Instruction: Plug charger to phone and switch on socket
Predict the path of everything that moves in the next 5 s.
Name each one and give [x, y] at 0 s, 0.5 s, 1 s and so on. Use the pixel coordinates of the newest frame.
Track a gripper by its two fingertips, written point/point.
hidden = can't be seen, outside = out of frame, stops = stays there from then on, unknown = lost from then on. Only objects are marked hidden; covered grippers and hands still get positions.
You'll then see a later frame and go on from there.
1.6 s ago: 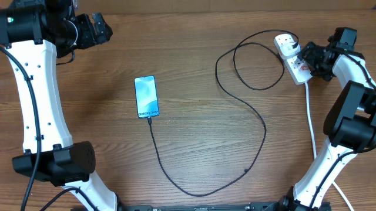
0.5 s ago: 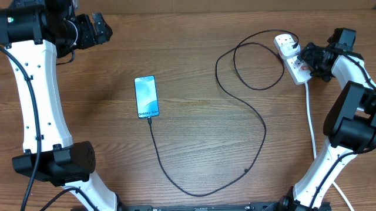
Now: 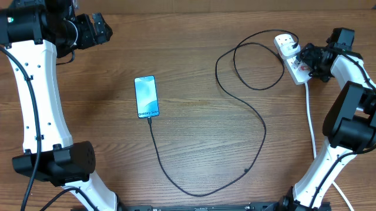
robot's right gripper: [298, 58]/[316, 72] [299, 58]/[318, 73] [316, 53]/[337, 70] [336, 29]/[363, 52] [333, 68]/[364, 90] [327, 86]/[366, 97] [314, 98]/[363, 92] [277, 111]/[314, 102] [266, 117]/[297, 112] [263, 119]/[293, 116] [263, 119]/[293, 116]

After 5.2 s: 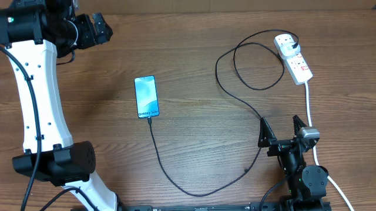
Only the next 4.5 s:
robot's left gripper: [81, 46]/[110, 34] [101, 84]/[133, 78] [97, 118]/[129, 114] [103, 111]/[136, 118] [107, 120]/[138, 126] stops

